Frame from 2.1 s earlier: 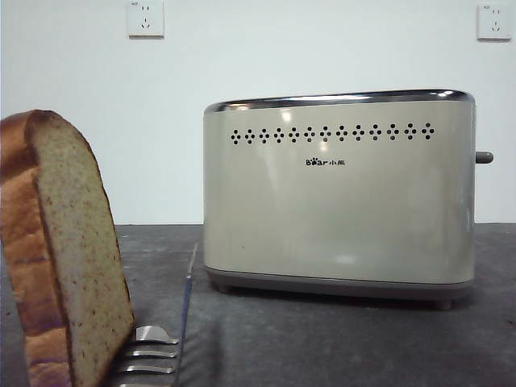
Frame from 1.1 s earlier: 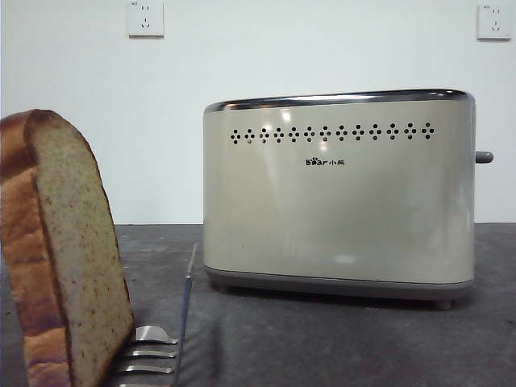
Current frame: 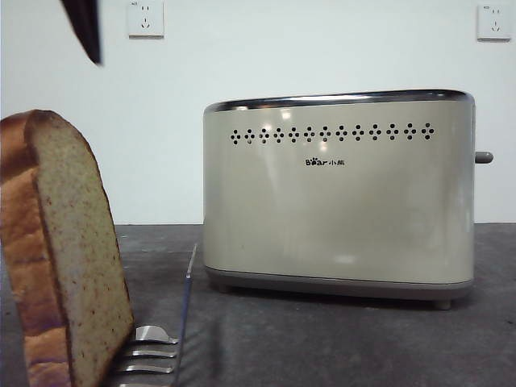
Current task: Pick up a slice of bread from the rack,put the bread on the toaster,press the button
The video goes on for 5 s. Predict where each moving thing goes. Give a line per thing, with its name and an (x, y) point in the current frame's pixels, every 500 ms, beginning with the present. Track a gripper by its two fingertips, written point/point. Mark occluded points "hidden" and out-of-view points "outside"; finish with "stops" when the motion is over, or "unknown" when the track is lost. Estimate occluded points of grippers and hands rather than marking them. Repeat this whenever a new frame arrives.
slice of bread: (63, 254) (63, 254) (63, 254) (63, 254) (67, 240) (78, 160) (97, 10) hidden (220, 1) (287, 9) (301, 48)
left gripper: (98, 63)/(0, 101) (121, 136)/(0, 171) (115, 139)/(0, 177) (103, 164)/(11, 193) (80, 158)/(47, 163) (81, 117)/(48, 123) outside outside outside outside (285, 9)/(280, 13)

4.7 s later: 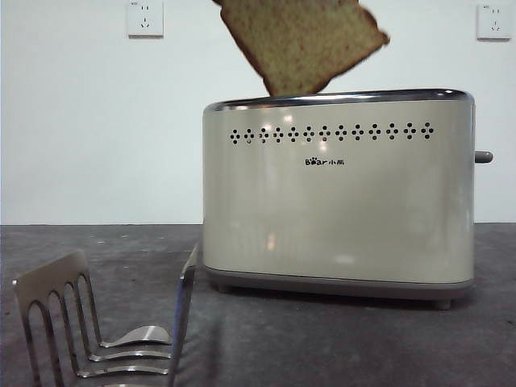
slice of bread: (297, 29) (304, 60) (321, 86) (328, 93) (338, 97) (339, 98) (339, 98) (339, 113) (339, 130) (339, 147) (339, 153)
gray toaster lever: (484, 157) (484, 157) (484, 157) (484, 157) (484, 157) (484, 157) (484, 158) (484, 173) (484, 190) (483, 212) (482, 219)
left gripper: outside (285, 10)/(280, 14) (322, 57)/(317, 60) (336, 70)/(330, 73) (346, 60)/(336, 70) outside outside outside outside outside outside
right gripper: outside outside outside outside outside outside (491, 91)/(495, 94) (482, 137)/(484, 140) (474, 179)/(477, 182) (474, 200)/(477, 203) (472, 207)/(475, 210)

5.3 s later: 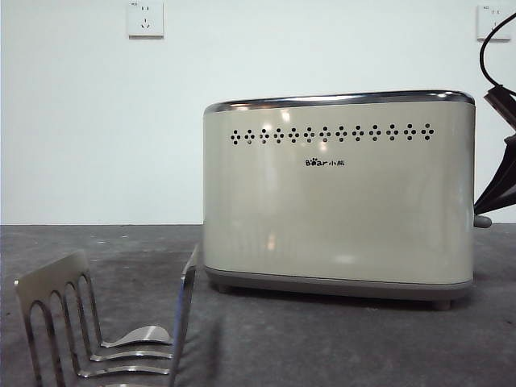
slice of bread: (339, 156) (339, 155) (339, 148) (339, 102) stops
gray toaster lever: (482, 222) (482, 221) (482, 206) (484, 161) stops
right gripper: (472, 210)/(475, 213) (473, 210)/(475, 213) (479, 194)/(482, 197) (479, 97)/(482, 100) outside outside outside outside outside outside outside

